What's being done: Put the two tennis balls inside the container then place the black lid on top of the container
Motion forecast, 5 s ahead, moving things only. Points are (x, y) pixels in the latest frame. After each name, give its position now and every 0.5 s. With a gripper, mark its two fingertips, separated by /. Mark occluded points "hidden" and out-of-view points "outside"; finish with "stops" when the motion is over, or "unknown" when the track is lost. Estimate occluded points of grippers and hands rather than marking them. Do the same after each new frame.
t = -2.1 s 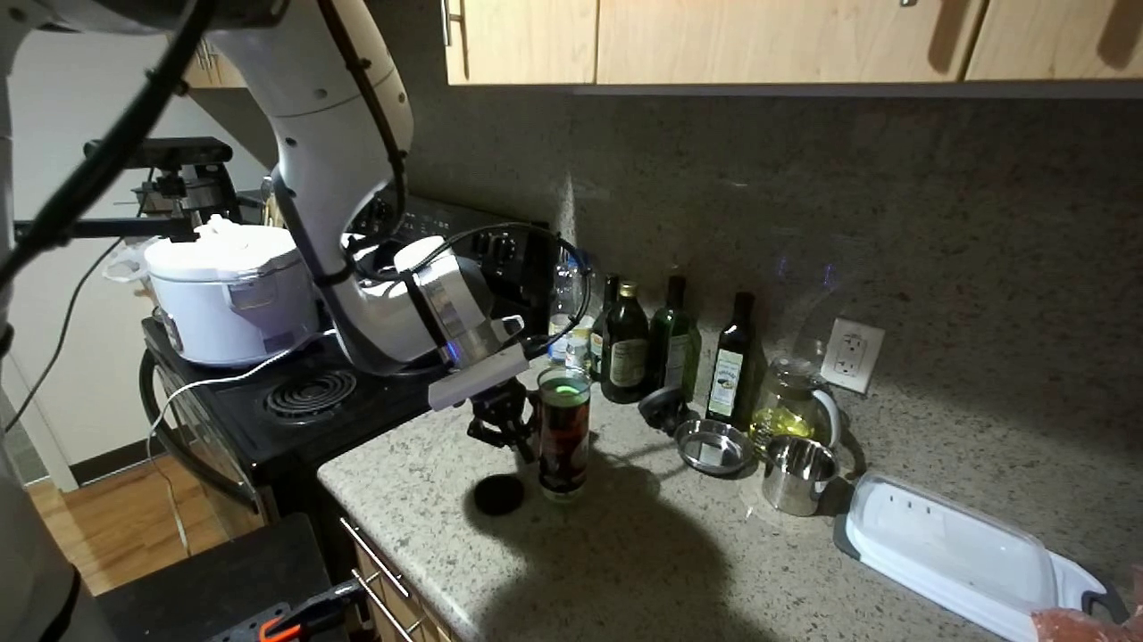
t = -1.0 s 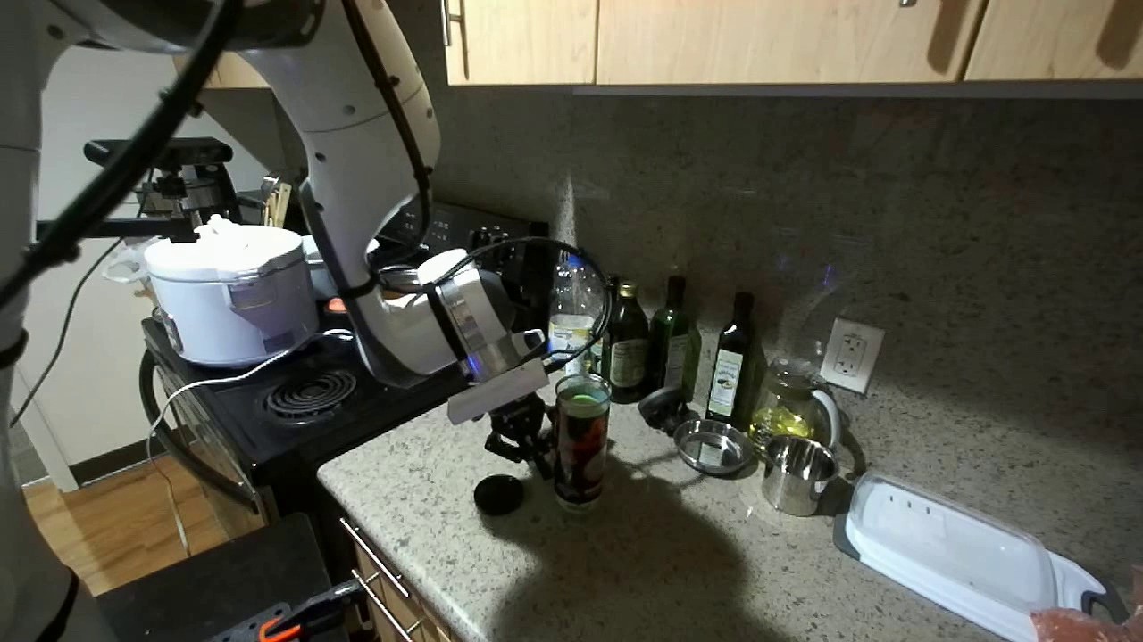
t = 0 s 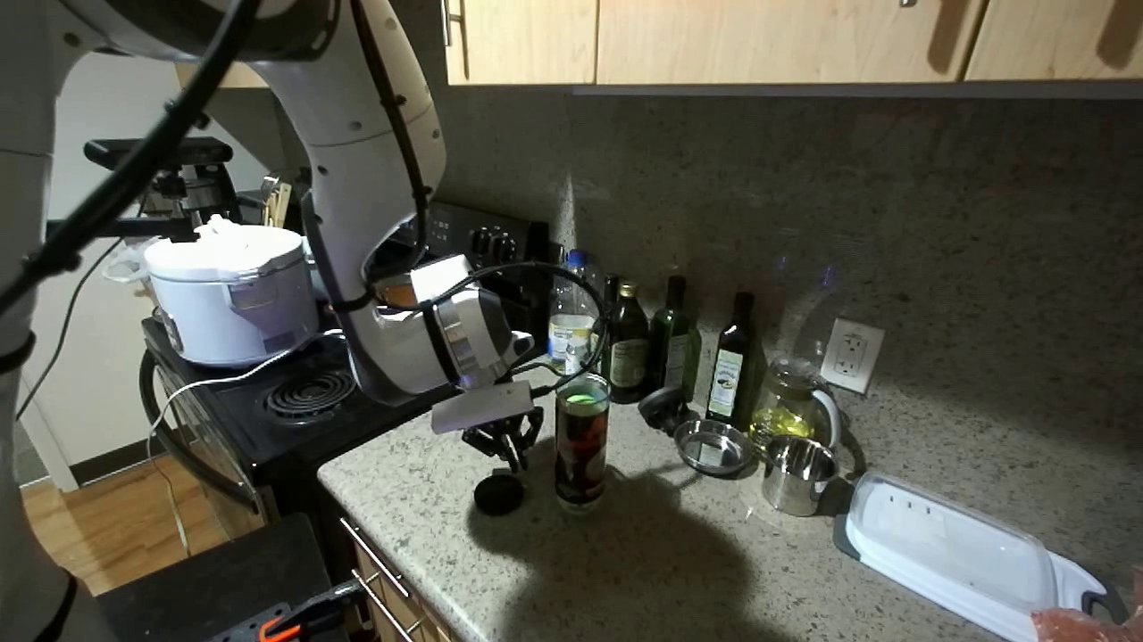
gripper: (523, 464)/(516, 466) (522, 461)/(485, 466) (516, 457)/(464, 460) (517, 478)/(465, 474) (510, 486)/(458, 480) (513, 489)/(461, 483) (518, 494)/(466, 488) (517, 497)/(469, 491) (507, 491)/(480, 488) (499, 479)/(488, 479) (494, 466)/(492, 466)

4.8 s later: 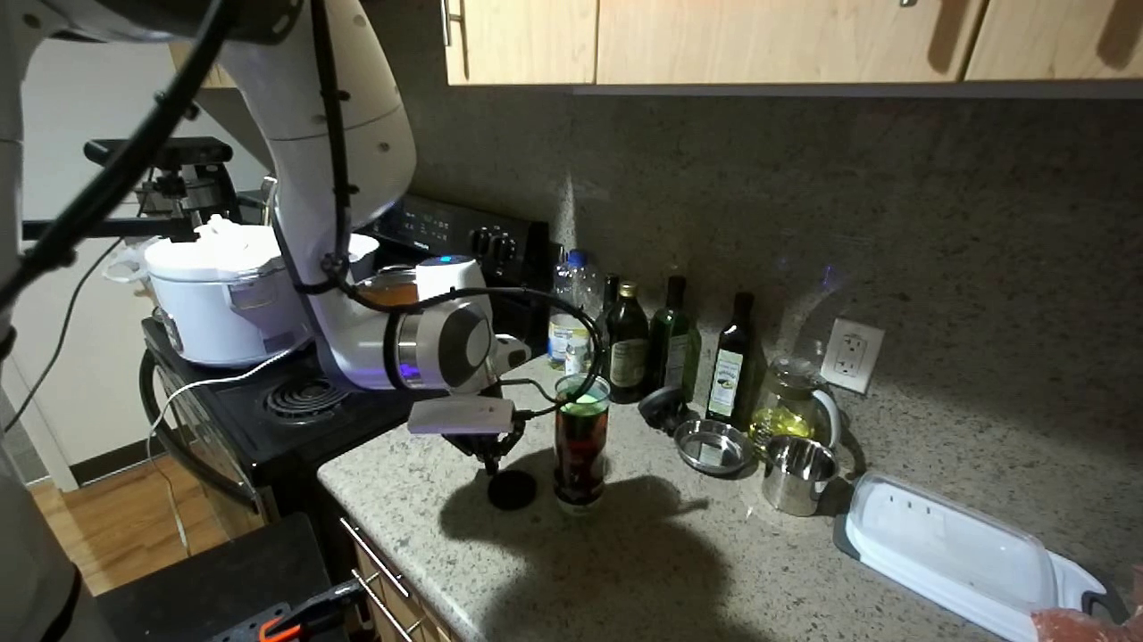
round black lid: (511, 489) (511, 489) (511, 489) (499, 477) (487, 464) (477, 448) (478, 417) (480, 386) (507, 362) (556, 345) (587, 339)
gripper: (494, 469)/(493, 469) (493, 470)/(488, 470) (497, 487)/(472, 487) (485, 488)/(485, 488) (481, 481)/(480, 481) (453, 449)/(453, 449) (444, 425)/(444, 425) (450, 387)/(450, 387) (486, 369)/(486, 370) (534, 350)/(534, 350) (570, 341)/(569, 341)

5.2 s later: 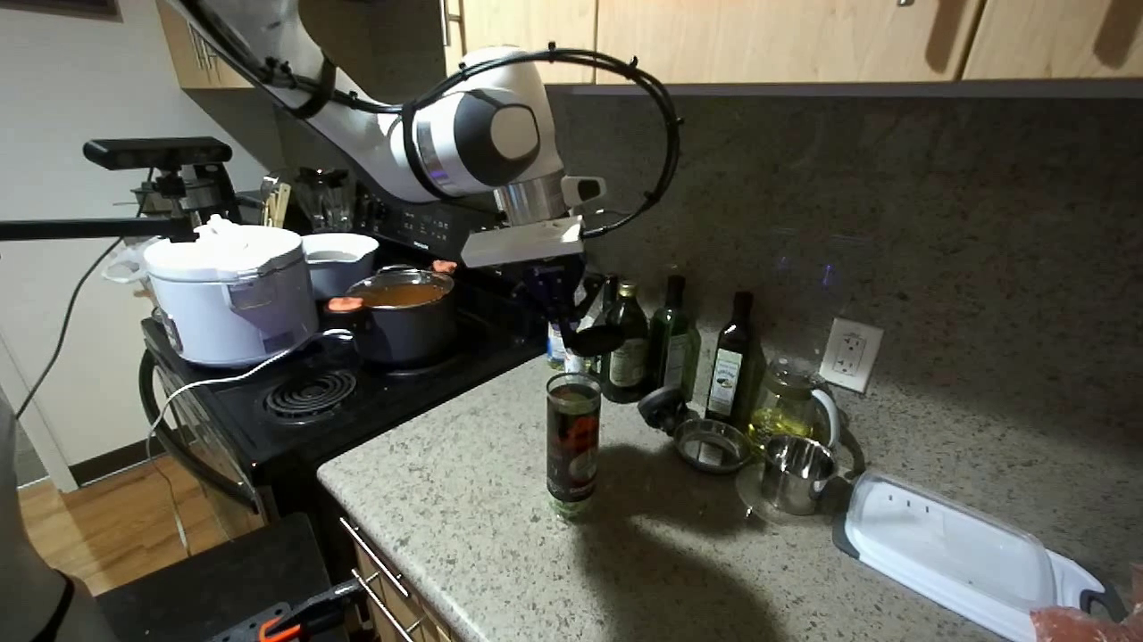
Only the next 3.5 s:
round black lid: (597, 339) (590, 349) (577, 371) (573, 381) stops
gripper: (573, 343)/(572, 343) (565, 348)/(565, 348) (552, 371)/(551, 371) (548, 378)/(547, 378) (551, 380)/(542, 378) (562, 370)/(520, 365) (555, 325)/(498, 330) (539, 302)/(483, 313)

